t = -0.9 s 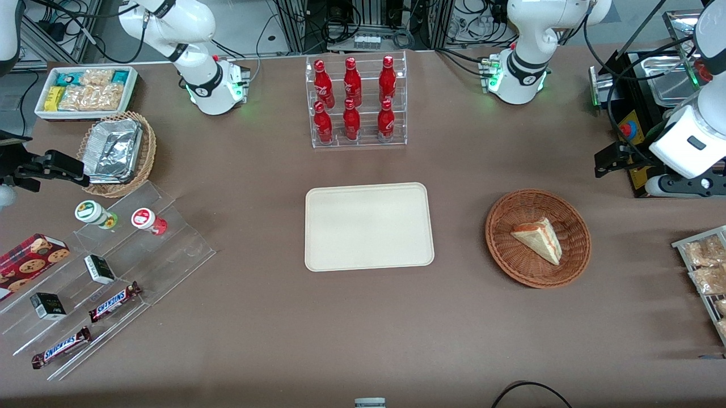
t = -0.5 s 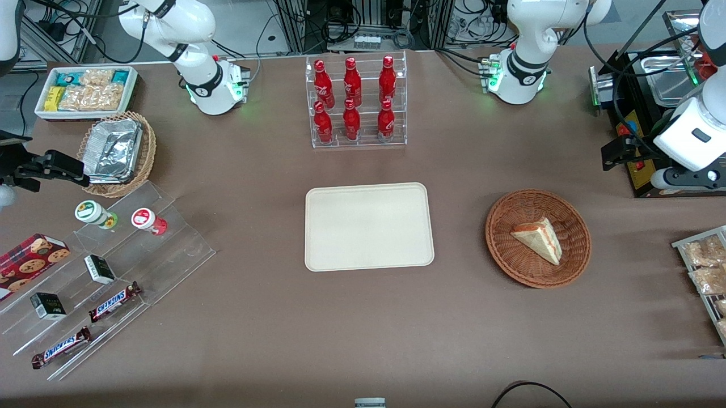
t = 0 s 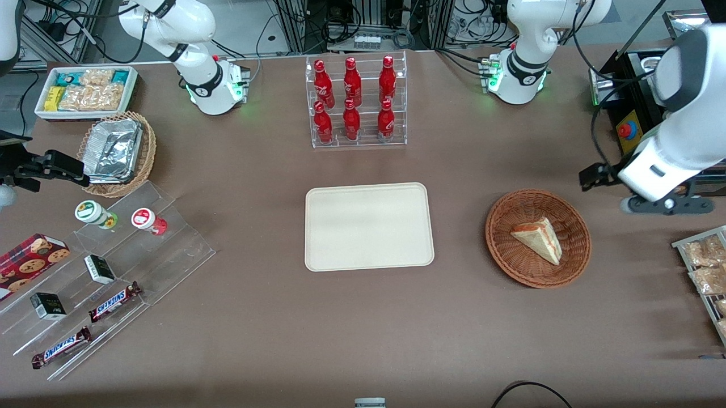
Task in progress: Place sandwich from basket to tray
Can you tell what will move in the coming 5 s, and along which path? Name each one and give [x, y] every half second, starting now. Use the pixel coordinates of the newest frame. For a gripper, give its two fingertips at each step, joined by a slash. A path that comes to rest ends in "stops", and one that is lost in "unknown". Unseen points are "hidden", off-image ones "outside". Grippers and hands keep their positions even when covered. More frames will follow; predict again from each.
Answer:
triangular sandwich: [540, 239] [540, 239] [540, 239] [540, 239] [540, 239] [540, 239] [542, 237] [510, 226] [450, 217] [397, 213] [375, 216]
gripper: [584, 188]/[628, 188] [563, 210]/[598, 199] [546, 230]/[572, 212] [535, 237]/[559, 219] [531, 236]/[554, 218] [536, 234]/[545, 226] [546, 229]/[552, 224] [509, 212]/[514, 209] [440, 191]/[446, 190] [392, 191]/[397, 191] [372, 197]/[377, 197]

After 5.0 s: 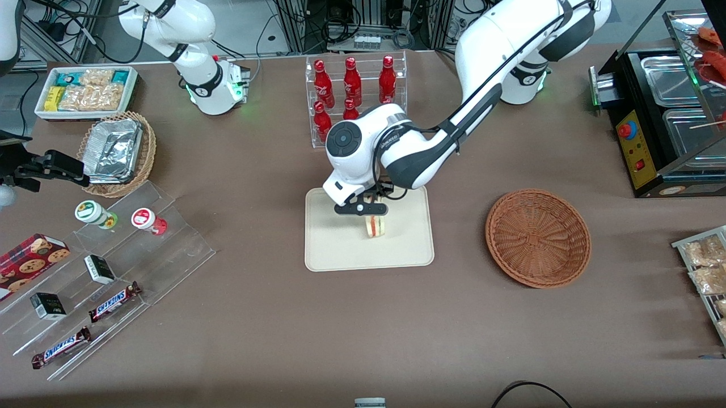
gripper: [371, 198]/[376, 198] [364, 201]/[369, 201] [360, 205]/[375, 204] [356, 211]/[387, 207] [388, 210]/[422, 193] [444, 205]/[480, 184] [516, 191]/[557, 171] [567, 172]/[612, 158] [601, 152]/[649, 144] [621, 130]/[670, 127] [617, 142]/[665, 140]

